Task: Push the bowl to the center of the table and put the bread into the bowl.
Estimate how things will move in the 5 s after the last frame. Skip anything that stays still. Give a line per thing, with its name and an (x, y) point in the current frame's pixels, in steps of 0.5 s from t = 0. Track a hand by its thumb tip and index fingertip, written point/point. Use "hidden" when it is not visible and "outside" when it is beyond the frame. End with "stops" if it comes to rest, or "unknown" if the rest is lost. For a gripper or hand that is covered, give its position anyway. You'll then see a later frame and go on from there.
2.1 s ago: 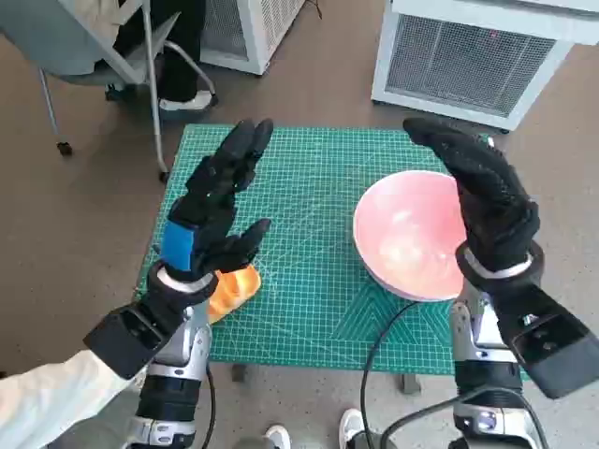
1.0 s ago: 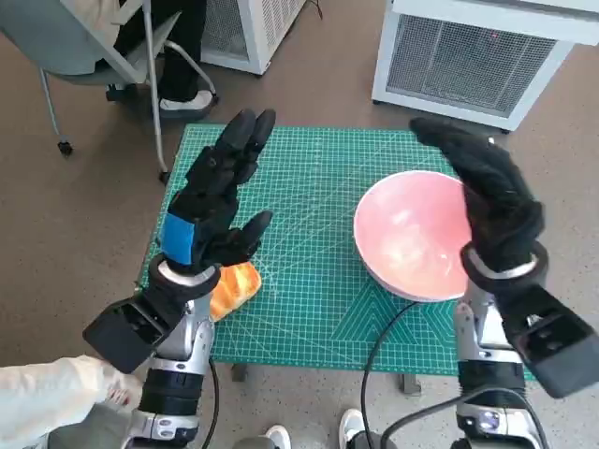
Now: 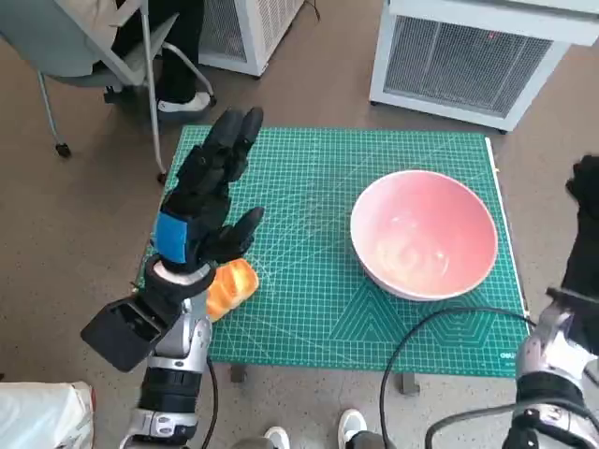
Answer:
pink bowl: (426, 236) (426, 236) (420, 234) (392, 228) (375, 225) (357, 222) (343, 220) stops
left robot hand: (260, 210)/(258, 110) (257, 209)/(255, 109) (250, 208)/(245, 110) (236, 213)/(226, 117) (229, 223)/(215, 130) (221, 233)/(204, 143) (213, 248)/(197, 163) (205, 287)/(205, 213) (211, 317)/(215, 248) (228, 320)/(227, 254) (240, 308)/(231, 244)
right robot hand: (597, 220)/(573, 178) (587, 205)/(543, 180) (540, 192)/(498, 180) (508, 175)/(467, 167) (504, 150)/(460, 144) (499, 125)/(454, 121) (504, 98)/(449, 89) (540, 113)/(445, 63) (553, 174)/(431, 88) (554, 195)/(427, 103) (551, 198)/(423, 106)

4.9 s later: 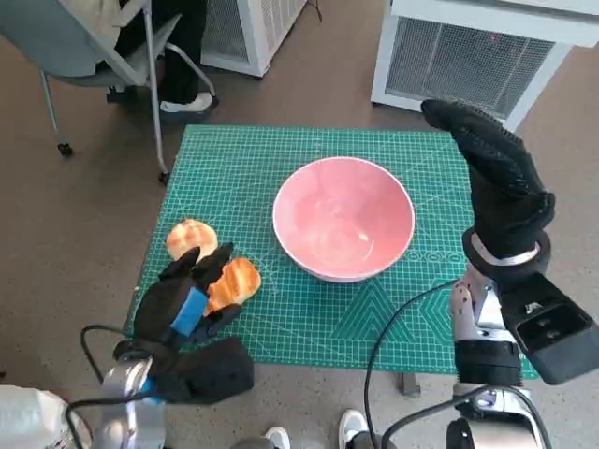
oblong golden bread loaf: (222, 292) (222, 292) (222, 292) (223, 292) (224, 279) (221, 246) (218, 213) (247, 165) (318, 167) (345, 192) (337, 213)
round bread bun: (191, 243) (191, 243) (192, 244) (209, 244) (229, 240) (236, 232) (244, 224) (249, 219) stops
left robot hand: (239, 309)/(231, 245) (244, 305)/(232, 241) (248, 308)/(237, 248) (248, 307)/(247, 258) (245, 294)/(248, 250) (241, 266)/(242, 219) (237, 237)/(236, 188) (265, 197)/(267, 146) (329, 197)/(345, 154) (353, 216)/(374, 179) (346, 231)/(373, 188)
right robot hand: (551, 197)/(424, 106) (548, 199)/(419, 109) (548, 198)/(418, 109) (549, 198)/(419, 109) (551, 198)/(420, 109) (552, 200)/(421, 112) (553, 202)/(422, 114) (555, 202)/(424, 115) (561, 205)/(431, 116) (567, 212)/(436, 118) (570, 217)/(439, 119)

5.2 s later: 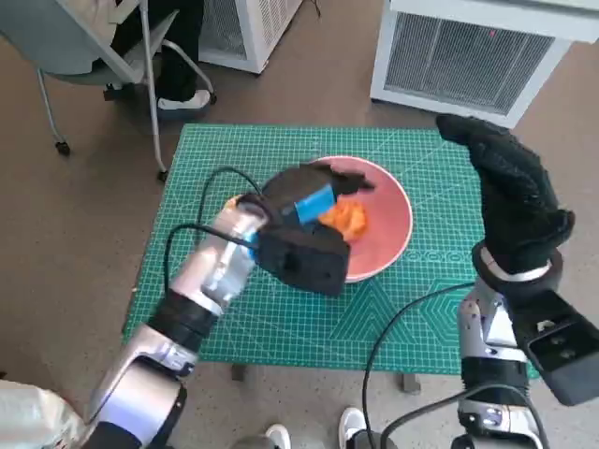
round bread bun: (249, 219) (249, 219) (249, 219) (249, 219) (249, 219) (247, 219) (246, 223) (252, 210) (264, 184) (275, 158) (304, 173)
left robot hand: (341, 236)/(373, 186) (305, 199)/(339, 118) (244, 187)/(267, 96) (218, 198)/(236, 115) (224, 222)/(243, 154) (237, 233)/(260, 177) (244, 239)/(269, 197) (253, 227)/(276, 192) (264, 202)/(284, 169) (275, 177)/(292, 147) (304, 192)/(322, 165)

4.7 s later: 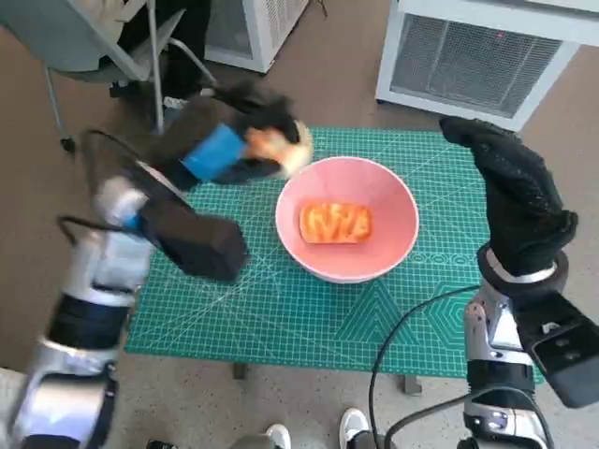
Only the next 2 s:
round bread bun: (280, 148) (320, 189) (341, 226) (342, 244) (344, 248)
left robot hand: (279, 167)/(296, 138) (320, 208)/(340, 184) (340, 242)/(368, 217) (341, 227)/(371, 164) (329, 191)/(332, 86)
right robot hand: (574, 217)/(443, 123) (574, 219)/(442, 124) (575, 222)/(443, 124) (586, 215)/(450, 116) (594, 194)/(451, 92)

